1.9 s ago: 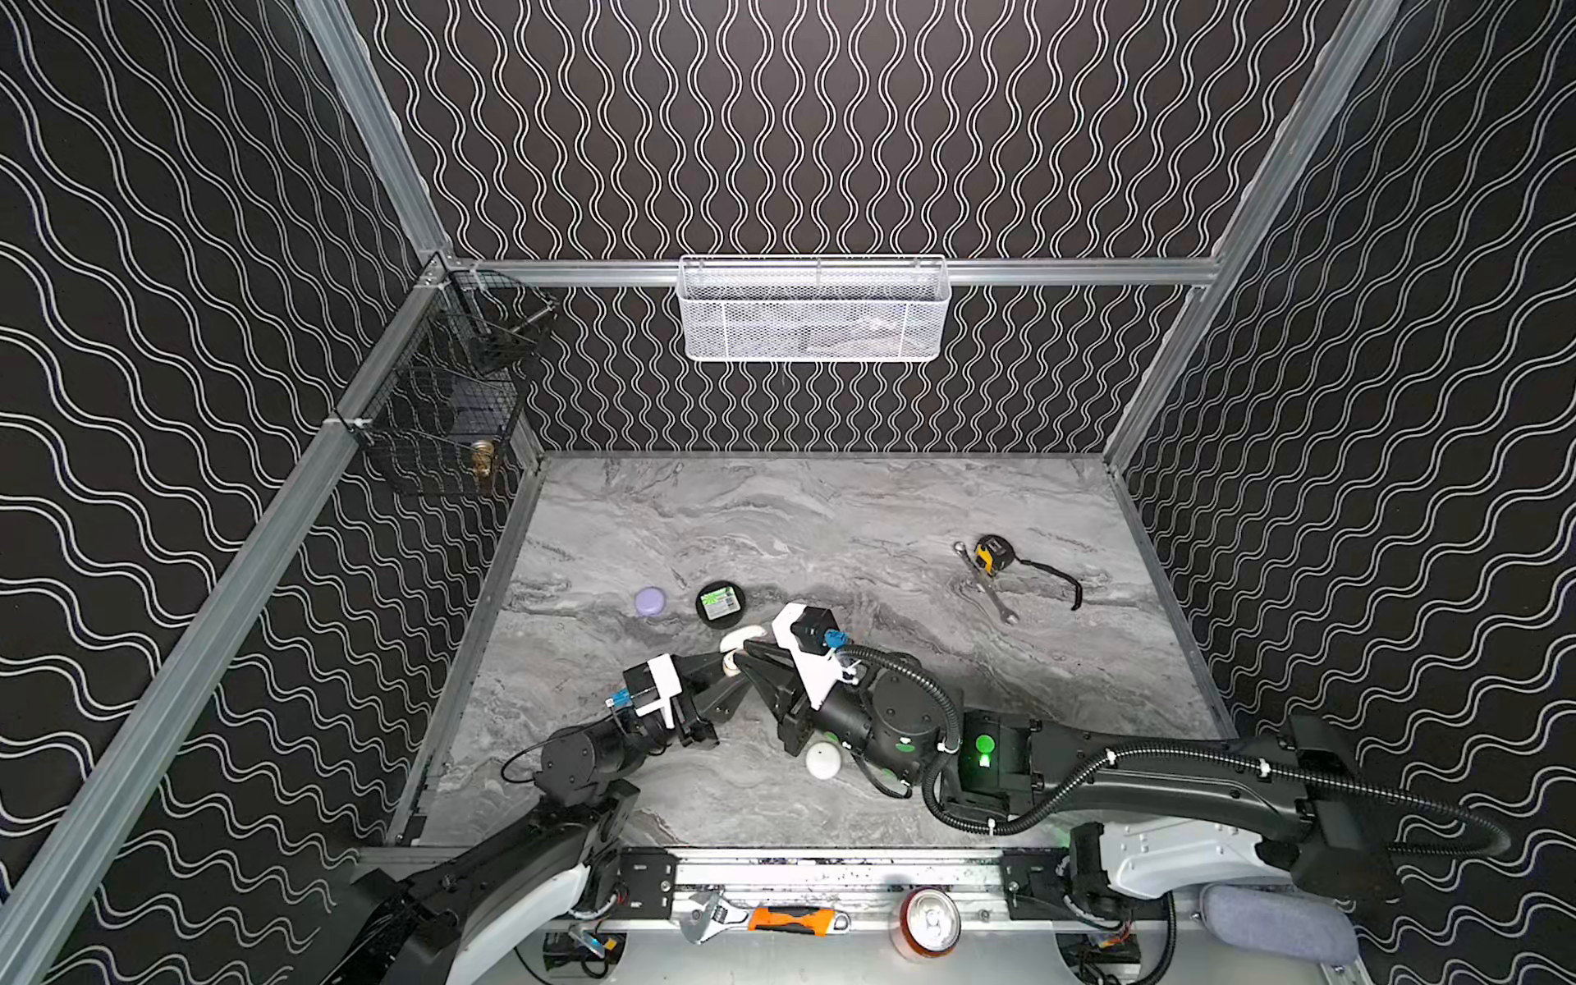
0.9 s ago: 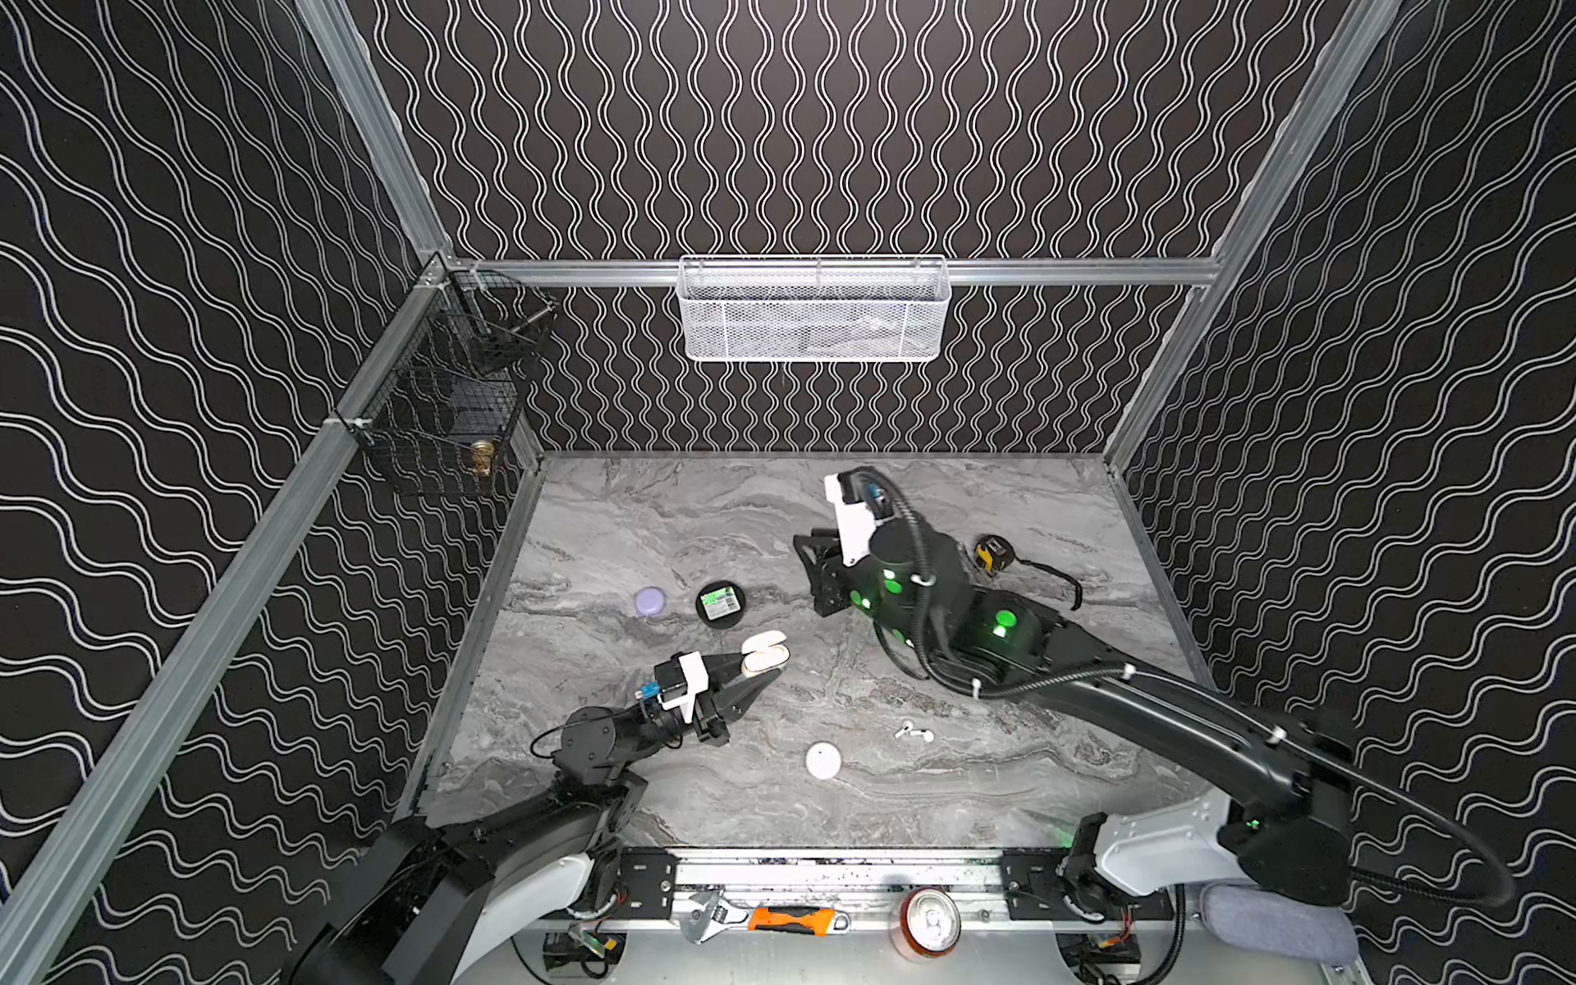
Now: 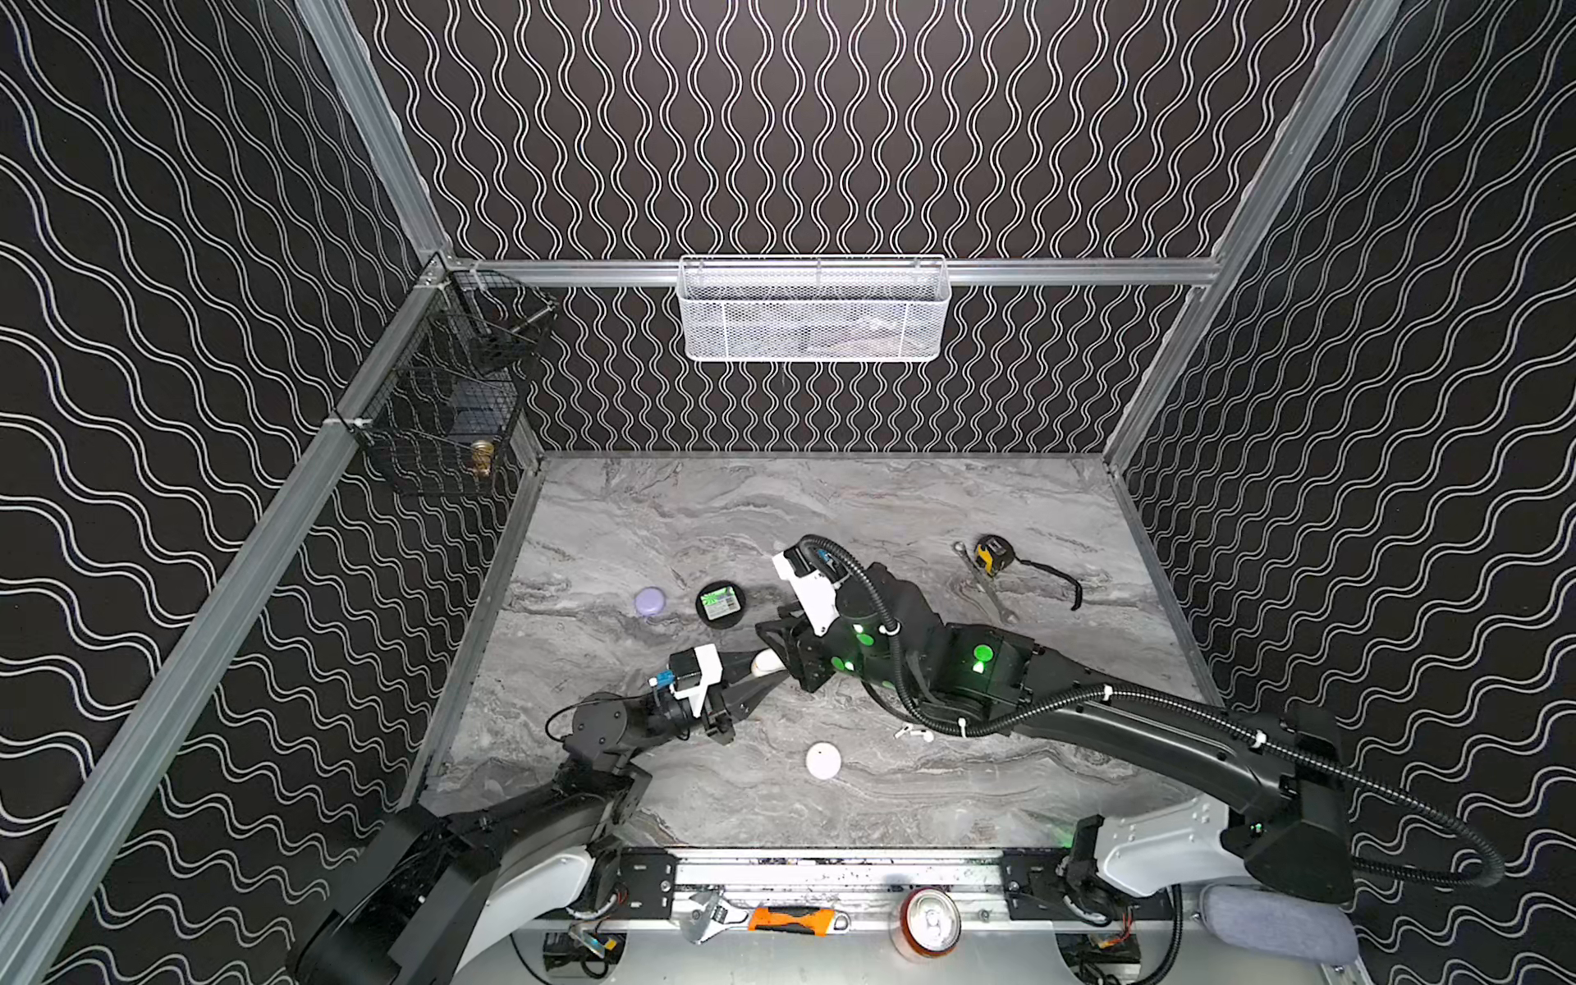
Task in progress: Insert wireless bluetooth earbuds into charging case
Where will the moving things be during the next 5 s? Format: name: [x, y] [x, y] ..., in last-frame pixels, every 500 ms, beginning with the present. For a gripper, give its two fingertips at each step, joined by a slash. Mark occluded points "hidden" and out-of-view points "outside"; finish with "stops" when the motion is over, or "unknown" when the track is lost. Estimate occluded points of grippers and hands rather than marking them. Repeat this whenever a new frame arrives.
beige earbud charging case: [768, 662] [778, 637] [787, 612] [825, 608] hidden hidden [835, 608] stops
left gripper: [766, 655]/[785, 672] [777, 631]/[793, 648] [787, 607]/[800, 625] [822, 597]/[835, 616] [846, 591]/[853, 618] [760, 581]/[766, 611] [703, 583]/[709, 615] [700, 606]/[707, 638] [696, 630]/[704, 664] [696, 642]/[702, 676] [699, 643]/[704, 677]
right gripper: [756, 630]/[778, 616] [811, 623]/[832, 613] [866, 616]/[885, 611] [885, 616]/[907, 613] [891, 613]/[918, 613] [908, 609]/[923, 642] [893, 625]/[906, 669] [830, 673]/[855, 691] [802, 735]/[835, 739] [791, 769]/[833, 772] [792, 780]/[837, 778]

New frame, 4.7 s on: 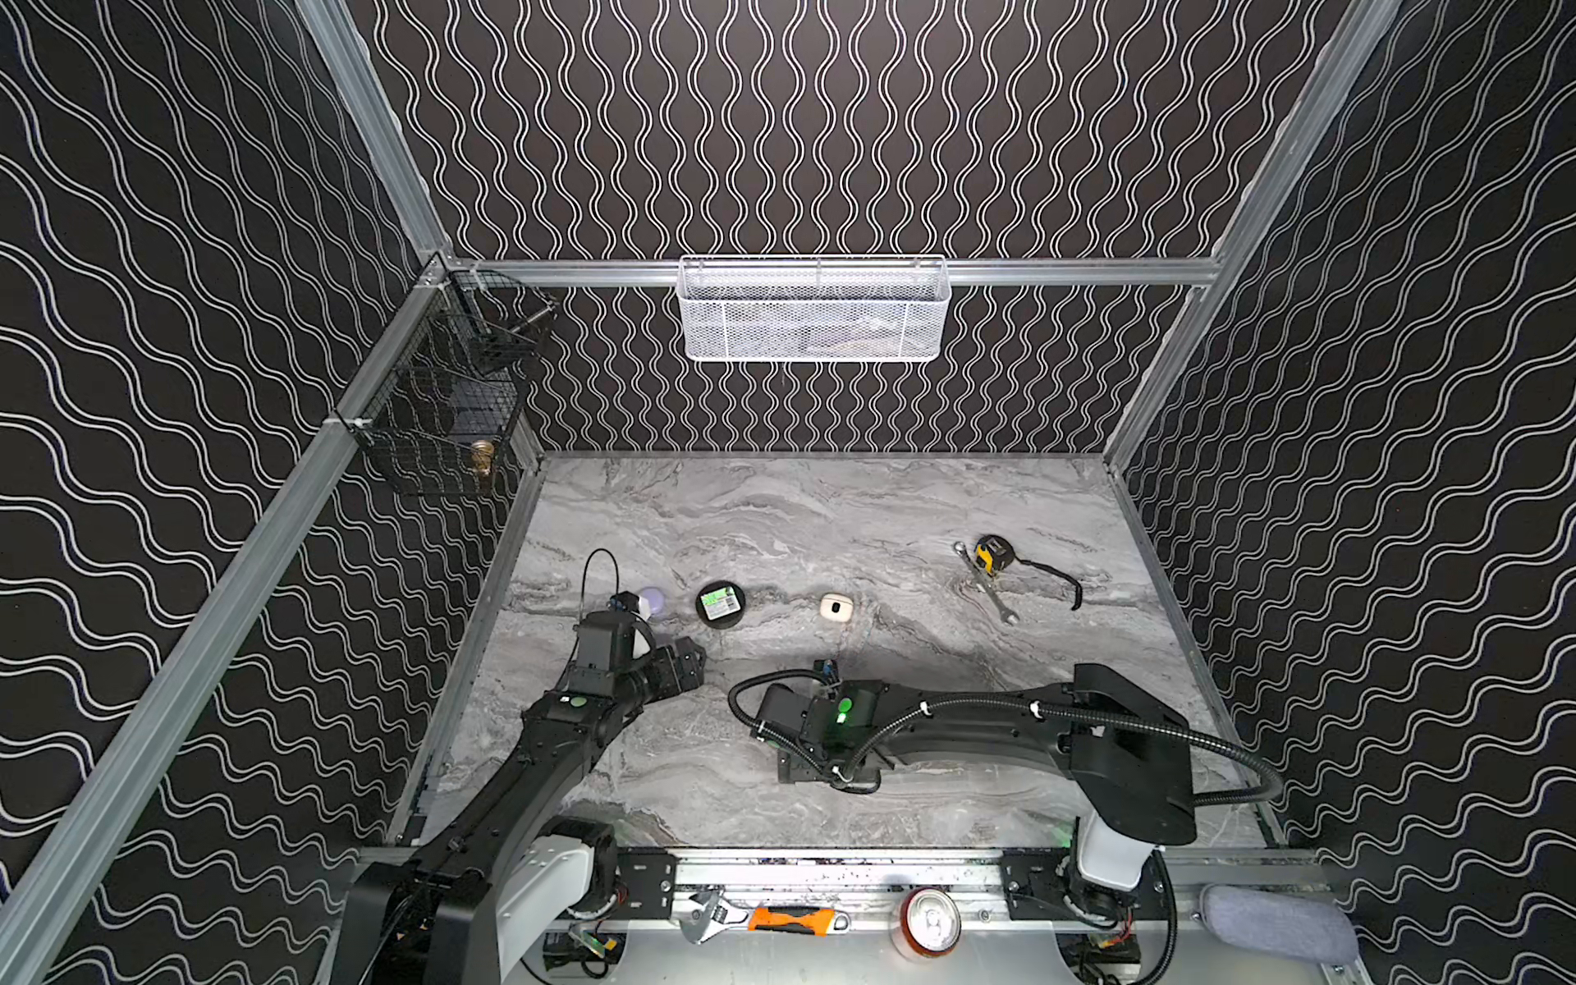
round white charging case: hidden hidden hidden hidden hidden [837, 672] [819, 642] [815, 635] [791, 633] [771, 630] [768, 630]
left gripper: [697, 643]/[702, 677] [699, 643]/[704, 677] [699, 643]/[704, 677] [699, 643]/[704, 677] [704, 635]/[708, 668] [730, 594]/[728, 624] [734, 582]/[731, 611] [734, 613]/[741, 628] [734, 613]/[744, 640] [751, 635]/[756, 650] [765, 638]/[756, 650]
right gripper: [785, 773]/[832, 776] [795, 782]/[837, 778] [797, 781]/[836, 777] [795, 778]/[834, 775] [797, 760]/[837, 756] [819, 682]/[858, 671] [802, 657]/[834, 626] [795, 653]/[830, 616] [771, 650]/[798, 608] [753, 650]/[778, 608] [750, 650]/[775, 608]

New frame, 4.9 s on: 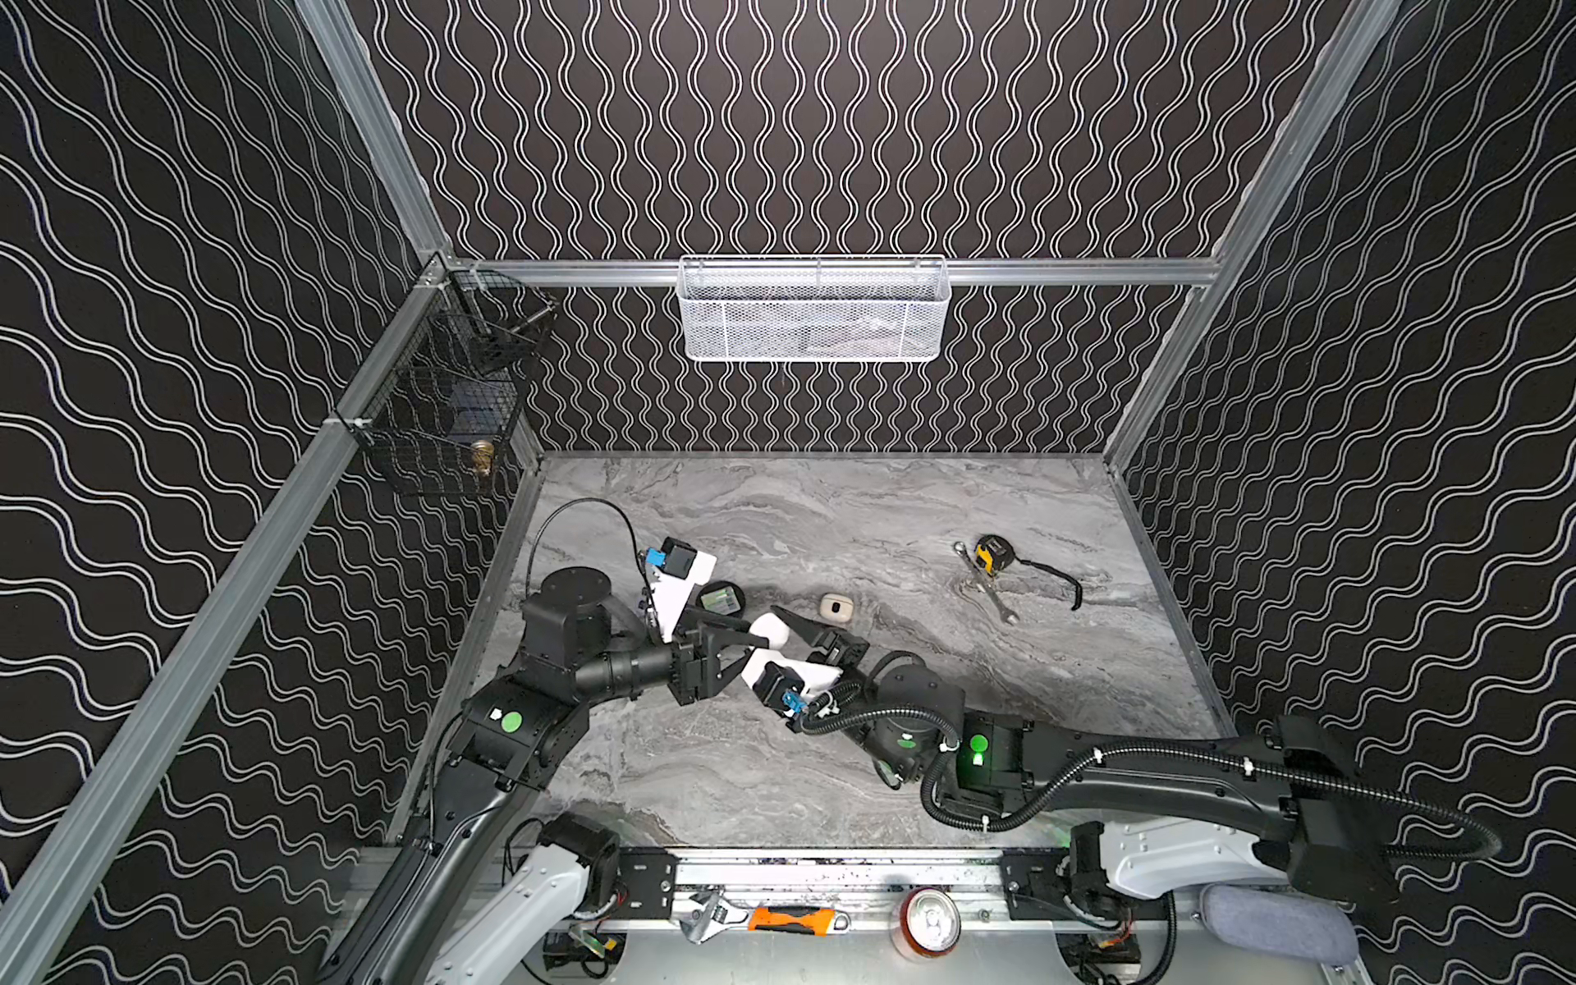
round white charging case: [768, 630] [766, 630] [768, 630] [782, 629] [793, 631] [793, 644] [793, 649] [799, 648] [794, 628] [751, 598] [749, 603]
left gripper: [763, 638]/[756, 650] [771, 638]/[756, 650] [771, 638]/[759, 648] [779, 628]/[780, 644] [785, 623]/[798, 643] [786, 634]/[798, 656] [788, 639]/[800, 661] [790, 644]/[802, 666] [786, 627]/[799, 648] [741, 603]/[756, 618] [739, 608]/[753, 623]
right gripper: [751, 650]/[776, 608] [746, 650]/[771, 606] [746, 653]/[773, 603] [784, 661]/[810, 616] [814, 667]/[839, 625] [809, 666]/[833, 625] [802, 661]/[826, 621] [812, 632]/[839, 593] [878, 555]/[917, 541] [921, 694]/[938, 682] [896, 724]/[918, 719]

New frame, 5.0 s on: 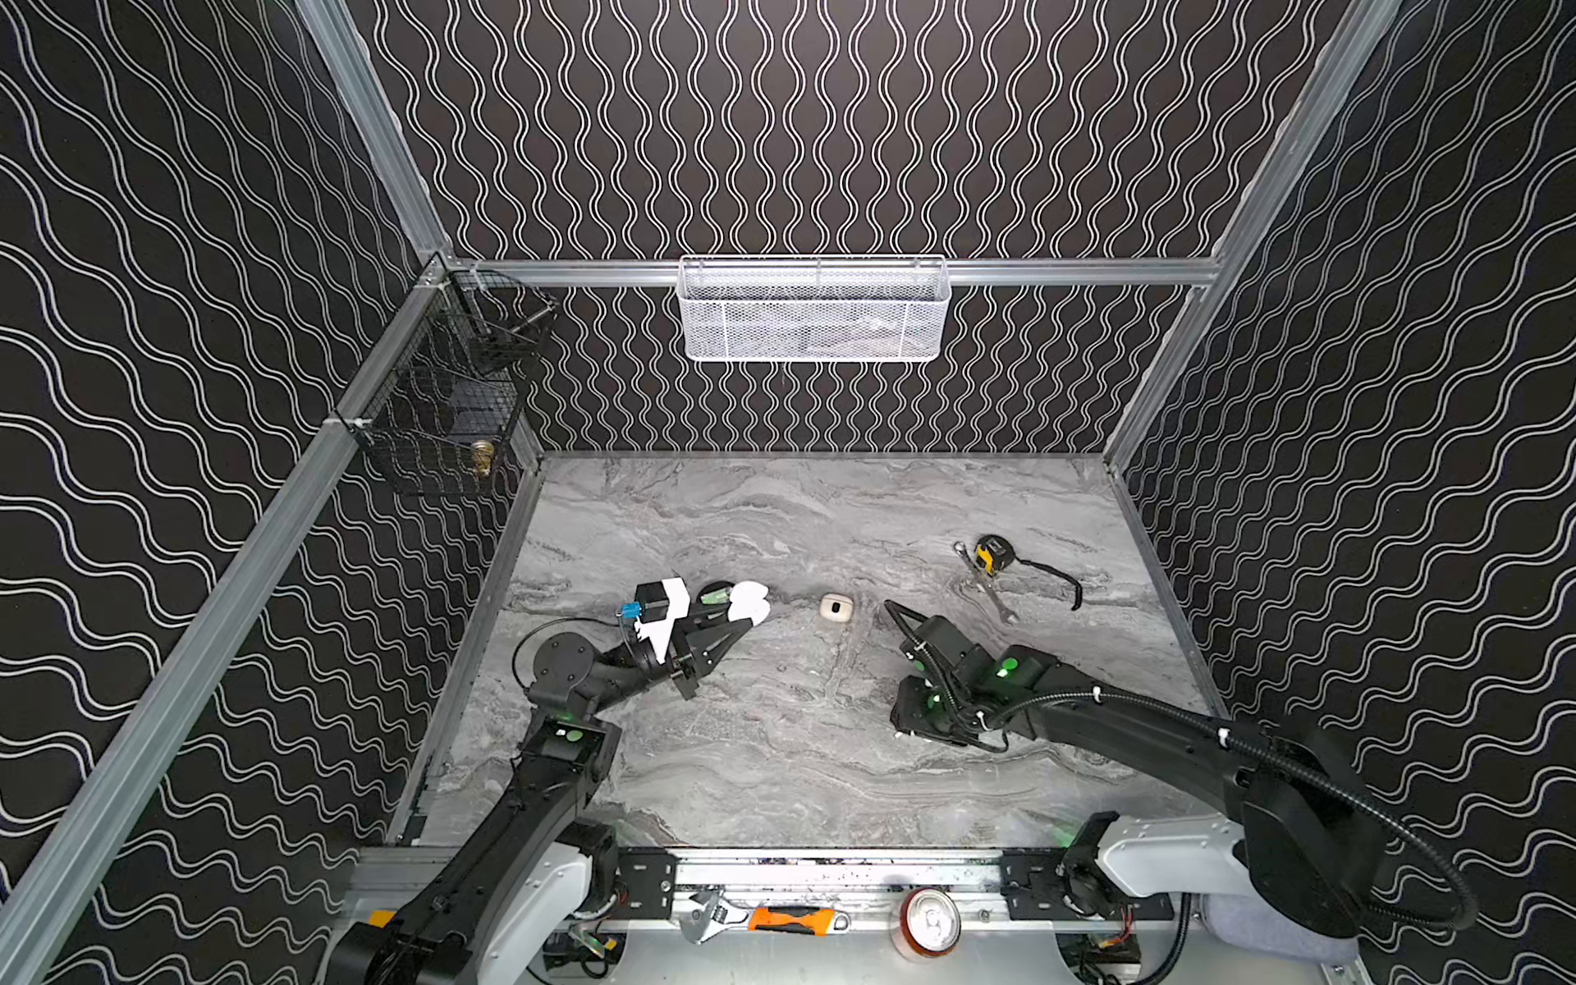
right gripper: [896, 724]/[918, 719] [891, 729]/[917, 730] [884, 731]/[914, 734] [879, 732]/[909, 734] [877, 735]/[905, 736] [875, 736]/[901, 736] [874, 736]/[897, 736] [867, 721]/[885, 720] [832, 630]/[843, 626] [772, 600]/[780, 593] [727, 599]/[738, 592]

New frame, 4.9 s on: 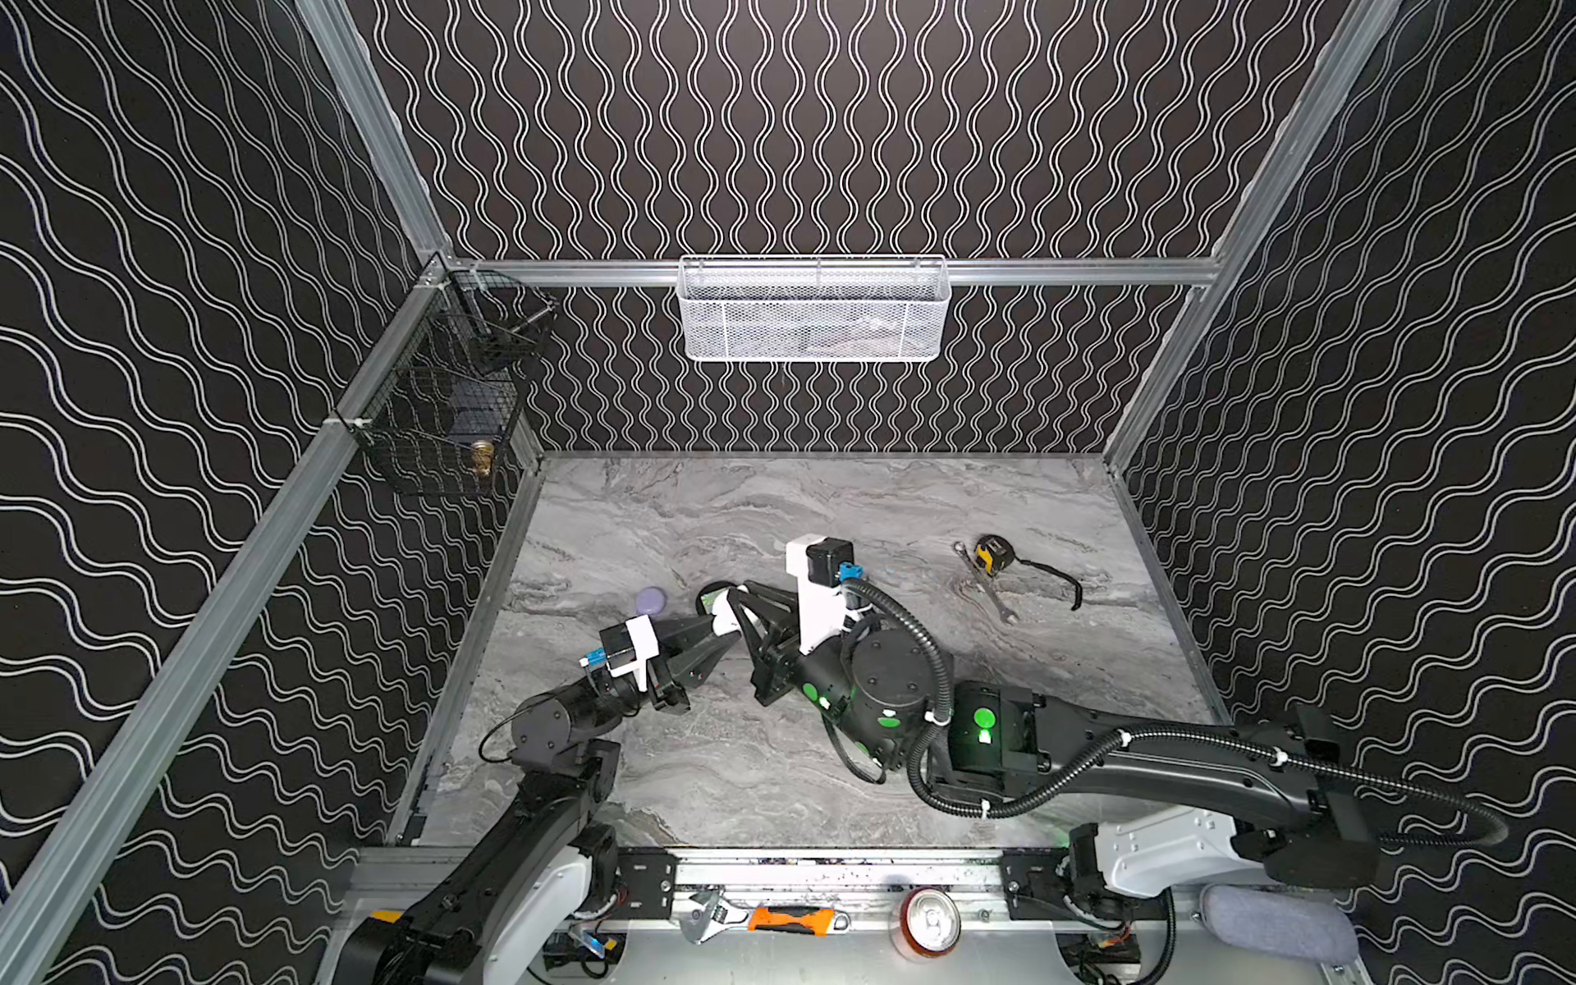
right gripper: [729, 598]/[739, 591] [722, 603]/[733, 595] [717, 606]/[730, 598] [718, 608]/[733, 598] [732, 607]/[753, 594] [761, 614]/[790, 599] [824, 656]/[850, 650] [886, 697]/[909, 701] [908, 719]/[933, 726] [904, 727]/[933, 732] [902, 731]/[933, 736]

